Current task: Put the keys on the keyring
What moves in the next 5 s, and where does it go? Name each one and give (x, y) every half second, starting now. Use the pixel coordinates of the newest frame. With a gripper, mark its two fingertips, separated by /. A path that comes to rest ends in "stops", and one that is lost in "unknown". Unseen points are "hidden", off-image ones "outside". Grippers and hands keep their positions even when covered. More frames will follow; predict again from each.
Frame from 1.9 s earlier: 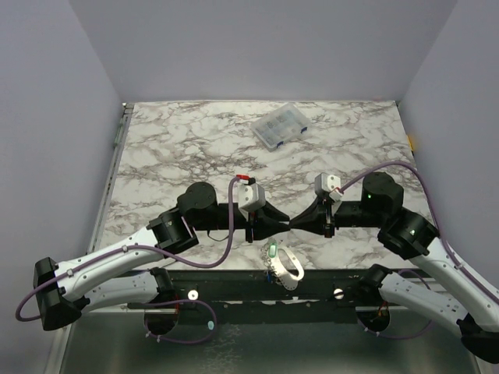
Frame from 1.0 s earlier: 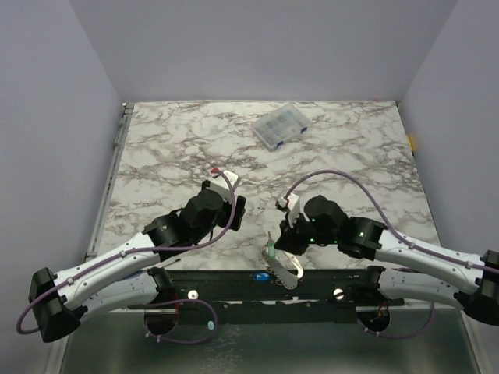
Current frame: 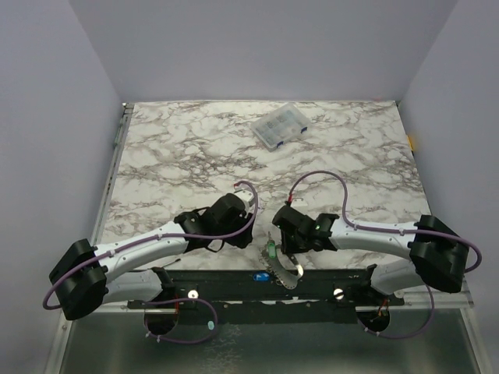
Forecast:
metal keyring plate: (285, 266) (280, 258) (270, 243) (265, 221) (264, 214) (263, 209) stops
key with green tag: (271, 245) (263, 238) (249, 225) (244, 209) (245, 200) (246, 192) hidden hidden hidden hidden hidden
key with blue tag: (264, 277) (264, 273) (265, 266) (258, 242) (255, 235) (253, 229) stops
robot's left gripper: (241, 233)/(252, 239) (235, 217)/(246, 224) (227, 208)/(239, 213) (226, 206)/(238, 211) (228, 205)/(240, 208) (238, 207)/(248, 212) (242, 209)/(250, 212) (243, 211)/(247, 212) (247, 209)/(247, 209) (247, 198)/(253, 201) (242, 209)/(249, 212)
robot's right gripper: (282, 248)/(290, 248) (266, 249)/(276, 249) (255, 228)/(266, 229) (256, 197)/(266, 197) (269, 190)/(283, 187) (283, 203)/(297, 201) (284, 207)/(298, 205) (285, 210)/(298, 207) (285, 213)/(298, 210) stops

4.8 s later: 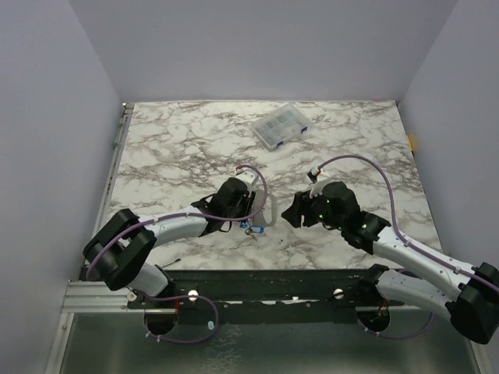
metal keyring plate: (263, 209) (263, 209) (263, 208) (261, 207) (263, 208) (263, 218) (258, 221) (262, 222) (263, 218) (260, 224) (257, 229)
key with green tag: hidden hidden hidden hidden hidden (272, 246) (252, 245) (266, 245) (276, 232) (268, 243) (265, 251)
key with blue tag: (252, 228) (253, 227) (255, 225) (257, 214) (256, 207) (253, 213) (252, 217) stops
robot's left gripper: (243, 206)/(251, 210) (246, 210)/(249, 211) (251, 209)/(251, 209) (254, 204)/(254, 204) (260, 199)/(260, 199) (259, 205)/(259, 205) (259, 210)/(259, 210) stops
robot's right gripper: (283, 213)/(295, 209) (283, 214)/(295, 209) (283, 213)/(295, 209) (281, 213)/(291, 208) (277, 211)/(285, 201) (273, 217)/(279, 202) (267, 225)/(270, 212) (264, 223)/(266, 213) (261, 217)/(263, 207) (262, 213)/(265, 202) (258, 216)/(259, 211)

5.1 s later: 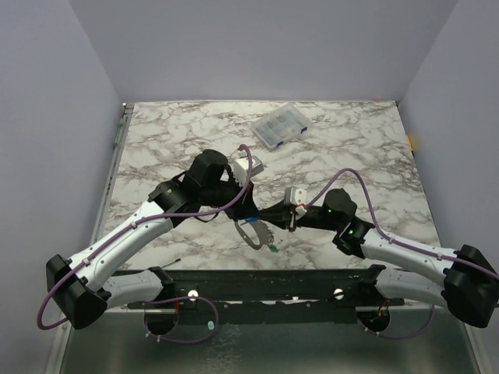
metal keyring plate: (253, 230) (255, 228) (261, 221) (264, 215) (264, 211) (266, 213) (266, 213) (267, 214) stops
key with green tag: (273, 247) (267, 245) (276, 240) (277, 238) (276, 237) (280, 238) (280, 239) (282, 239) (284, 239) stops
key with blue tag: (249, 221) (249, 219) (250, 213) (257, 207) (259, 210) stops
robot's left gripper: (260, 213)/(260, 213) (260, 213)/(260, 213) (260, 205)/(260, 205) (258, 206)/(259, 207) (249, 201)/(257, 210) (256, 195)/(260, 207) (265, 194)/(267, 203) (269, 200)/(270, 206) (271, 204)/(271, 204) stops
robot's right gripper: (257, 217)/(258, 213) (257, 216)/(257, 216) (264, 206)/(264, 206) (266, 203)/(266, 203) (268, 200)/(268, 200) (273, 200)/(273, 200) (272, 202)/(272, 202) (273, 201)/(273, 201) (273, 202)/(273, 202) stops

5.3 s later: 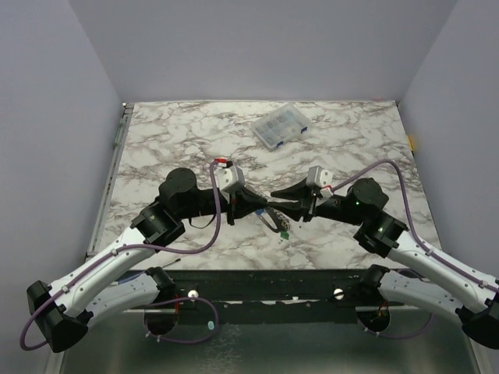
metal keyring plate: (271, 215) (267, 221) (265, 225) (268, 219) (269, 217) (270, 215) (268, 208) (269, 195) (272, 189) (275, 187) (277, 188)
key with green tag: (285, 235) (283, 239) (275, 250) (281, 238) (284, 236) (285, 237) (285, 228) (285, 221) (286, 219) (288, 220) (291, 222)
key with blue tag: (261, 212) (258, 219) (258, 224) (261, 219) (260, 217) (258, 216) (258, 209) (260, 200) (265, 195) (271, 191) (275, 190)
robot's left gripper: (269, 204)/(269, 204) (265, 212)/(265, 212) (261, 201)/(266, 216) (260, 202)/(264, 214) (263, 205)/(266, 212) (265, 207)/(265, 207) (266, 198)/(266, 198) (268, 189)/(268, 189) (265, 177)/(265, 177) (258, 179)/(261, 181) (252, 177)/(258, 185)
robot's right gripper: (268, 205)/(270, 196) (263, 212)/(263, 212) (266, 214)/(266, 214) (266, 206)/(266, 206) (268, 205)/(268, 205) (268, 204)/(268, 204) (270, 192)/(270, 192) (272, 181)/(272, 181) (269, 167)/(269, 167) (279, 166)/(279, 166) (286, 178)/(286, 178)

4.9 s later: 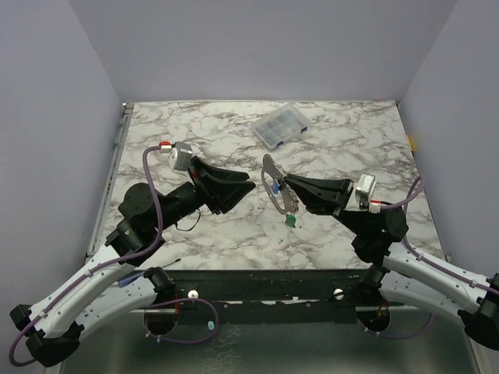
metal keyring plate: (278, 185) (276, 196) (272, 203) (270, 204) (273, 210) (274, 211) (280, 215) (278, 207) (279, 213) stops
key with green tag: (290, 221) (293, 228) (291, 231) (289, 233) (282, 238) (281, 241) (288, 235) (289, 235) (294, 241) (294, 245) (290, 246)
key with blue tag: (276, 188) (271, 200) (268, 207) (265, 210) (264, 210) (271, 210) (271, 211) (271, 210) (271, 215) (272, 219) (273, 221)
robot's left gripper: (250, 175)/(256, 183) (261, 188)/(264, 200) (265, 193)/(266, 201) (270, 194)/(271, 200) (268, 188)/(271, 201) (271, 192)/(273, 200) (277, 198)/(277, 200) (278, 197)/(278, 197) (277, 205)/(277, 205) (278, 209)/(278, 209) (279, 212)/(279, 212)
robot's right gripper: (287, 175)/(287, 175) (283, 186)/(283, 186) (278, 192)/(278, 192) (277, 193)/(277, 193) (277, 192)/(277, 192) (278, 193)/(278, 193) (279, 192)/(279, 192) (280, 198)/(281, 193) (288, 197)/(294, 179) (282, 218)/(283, 206) (282, 219)/(283, 207)

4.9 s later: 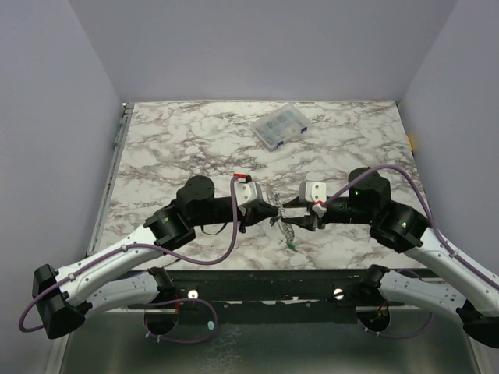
metal keyring plate: (280, 214) (279, 217) (279, 217) (280, 216) (278, 211) (275, 210) (276, 214) (276, 215) (274, 205) (270, 185) (274, 183)
key with green tag: (291, 245) (286, 248) (285, 247) (292, 246) (296, 245) (294, 232) (296, 243) (287, 245) (288, 230) (288, 216) (293, 220)
key with blue tag: (273, 221) (272, 222) (273, 224) (273, 220) (274, 217) (274, 220) (272, 225) (273, 226) (276, 218) (282, 201) (289, 201)
robot's left gripper: (279, 212)/(279, 212) (278, 214)/(278, 214) (278, 215)/(278, 215) (275, 217)/(275, 217) (268, 210)/(270, 226) (271, 212)/(273, 225) (273, 216)/(273, 218) (274, 217)/(274, 217) (275, 208)/(275, 208) (280, 192)/(280, 192) (285, 191)/(285, 191)
robot's right gripper: (282, 219)/(283, 207) (280, 218)/(280, 211) (277, 217)/(277, 212) (276, 213)/(276, 213) (282, 205)/(282, 205) (280, 209)/(280, 209) (276, 216)/(276, 216) (274, 212)/(274, 212) (274, 197)/(274, 197) (277, 179)/(277, 179) (287, 179)/(287, 179)

